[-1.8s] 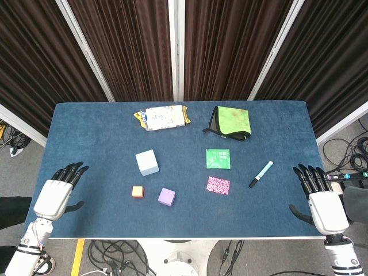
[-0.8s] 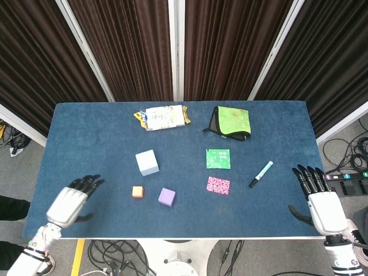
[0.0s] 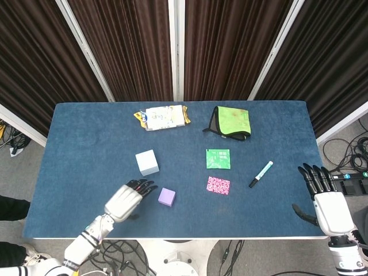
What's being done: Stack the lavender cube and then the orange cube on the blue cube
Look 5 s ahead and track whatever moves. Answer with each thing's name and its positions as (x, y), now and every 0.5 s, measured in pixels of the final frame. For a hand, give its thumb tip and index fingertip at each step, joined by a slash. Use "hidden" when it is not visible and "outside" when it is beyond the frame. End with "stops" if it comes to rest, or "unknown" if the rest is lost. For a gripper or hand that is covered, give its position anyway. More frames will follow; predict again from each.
lavender cube: (167, 197) (167, 197) (167, 197) (167, 197) (166, 197) (164, 192) (154, 173) (147, 157) stops
left robot hand: (139, 216)/(158, 186) (149, 214)/(170, 187) (157, 211)/(178, 188) (160, 207)/(179, 188) (160, 205)/(177, 187) (159, 200)/(173, 183) (151, 181)/(161, 161) (147, 166)/(154, 145) (147, 164)/(153, 144) (146, 165)/(151, 145) (147, 168)/(151, 146)
right robot hand: (292, 204)/(298, 167) (295, 203)/(302, 165) (296, 201)/(304, 164) (297, 201)/(305, 163) (297, 200)/(306, 163) (297, 200)/(305, 163) (295, 201)/(302, 164) stops

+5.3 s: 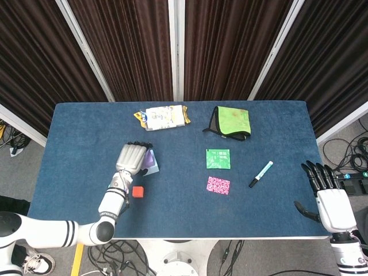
orange cube: (138, 192) (138, 192) (138, 192) (138, 192) (138, 192) (138, 192) (138, 192) (138, 192) (136, 191) (131, 188) (105, 166)
left robot hand: (147, 170)/(152, 147) (130, 165)/(135, 132) (112, 182)/(120, 157) (113, 206)/(125, 189) (124, 202)/(132, 183) (130, 202)/(136, 183) (133, 199)/(139, 183) (136, 199)/(141, 183) (134, 197)/(138, 183) (129, 195)/(133, 180) (105, 172)/(105, 158)

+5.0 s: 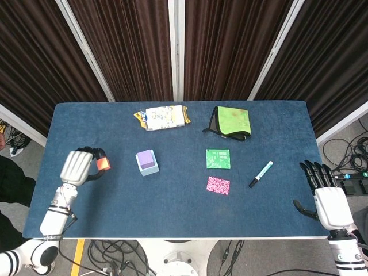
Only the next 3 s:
orange cube: (103, 164) (130, 151) (146, 154) (144, 153) stops
left robot hand: (103, 171)/(103, 156) (129, 158)/(132, 143) (146, 161)/(148, 147) (145, 160)/(145, 145) (143, 161)/(143, 147) (143, 162)/(145, 147) (143, 164)/(146, 143)

